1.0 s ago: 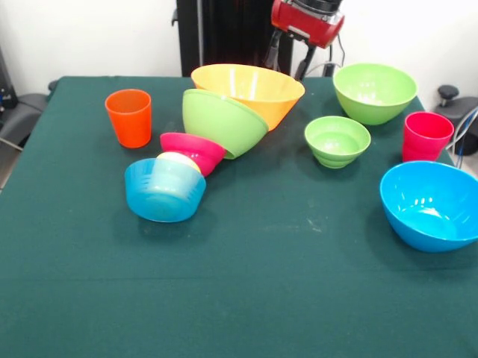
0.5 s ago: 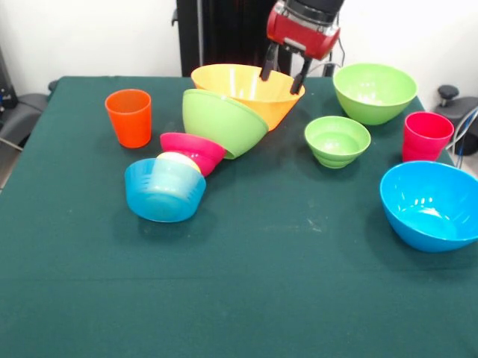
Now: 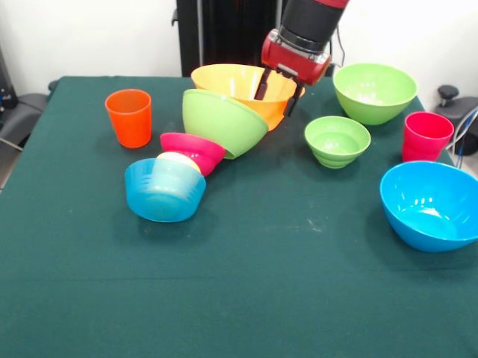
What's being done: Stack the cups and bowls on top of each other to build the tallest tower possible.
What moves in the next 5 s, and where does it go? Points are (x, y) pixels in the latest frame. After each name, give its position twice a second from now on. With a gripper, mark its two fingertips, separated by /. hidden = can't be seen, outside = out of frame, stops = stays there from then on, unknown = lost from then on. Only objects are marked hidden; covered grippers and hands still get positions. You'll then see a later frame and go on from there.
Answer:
large orange bowl: (247, 97) (246, 97) (243, 95) (240, 94) (235, 93) (223, 92) (233, 94) (219, 90) (211, 95) (206, 96) (201, 73)
large green bowl: (223, 123) (223, 124) (225, 124) (228, 126) (225, 128) (220, 137) (234, 152) (233, 168) stops
small pink bowl: (192, 154) (192, 154) (192, 154) (193, 154) (193, 154) (192, 156) (187, 154) (187, 150) (182, 154) (155, 161) (138, 155)
yellow cup: (174, 180) (174, 180) (174, 180) (174, 180) (175, 180) (175, 180) (167, 180) (152, 178) (120, 169) (75, 162) (25, 168)
translucent blue bowl: (164, 190) (164, 190) (164, 190) (164, 190) (165, 190) (163, 190) (154, 190) (137, 189) (104, 188) (60, 201) (65, 239)
gripper: (283, 113)/(262, 102) (283, 110)/(262, 99) (274, 116)/(254, 105) (265, 130)/(246, 119) (262, 133)/(246, 123) (256, 116)/(256, 116) (268, 108)/(268, 108) (253, 102)/(253, 102) (245, 108)/(245, 108) (235, 107)/(235, 107) (229, 82)/(229, 82)

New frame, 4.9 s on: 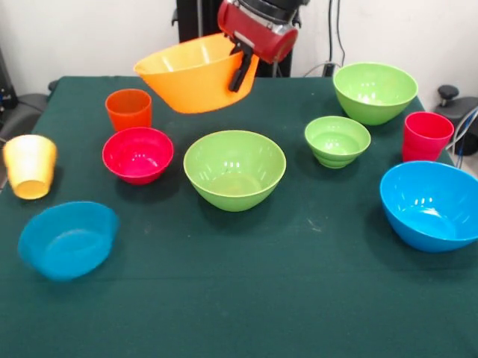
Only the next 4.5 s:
large orange bowl: (199, 74) (208, 69) (216, 82) (219, 98) (218, 118) (220, 131) (232, 140) stops
large green bowl: (235, 170) (235, 170) (235, 170) (235, 170) (234, 169) (227, 161) (233, 165) stops
yellow cup: (31, 166) (1, 176) hidden hidden hidden hidden hidden hidden hidden hidden
translucent blue bowl: (68, 240) (54, 233) (58, 236) stops
gripper: (228, 87)/(228, 87) (241, 82)/(241, 82) (261, 97)/(261, 97) (267, 109)/(267, 109) (263, 138)/(263, 138) (271, 155)/(271, 155) (292, 169)/(267, 158) (294, 160)/(268, 148) (298, 138)/(270, 126) (291, 130)/(262, 118)

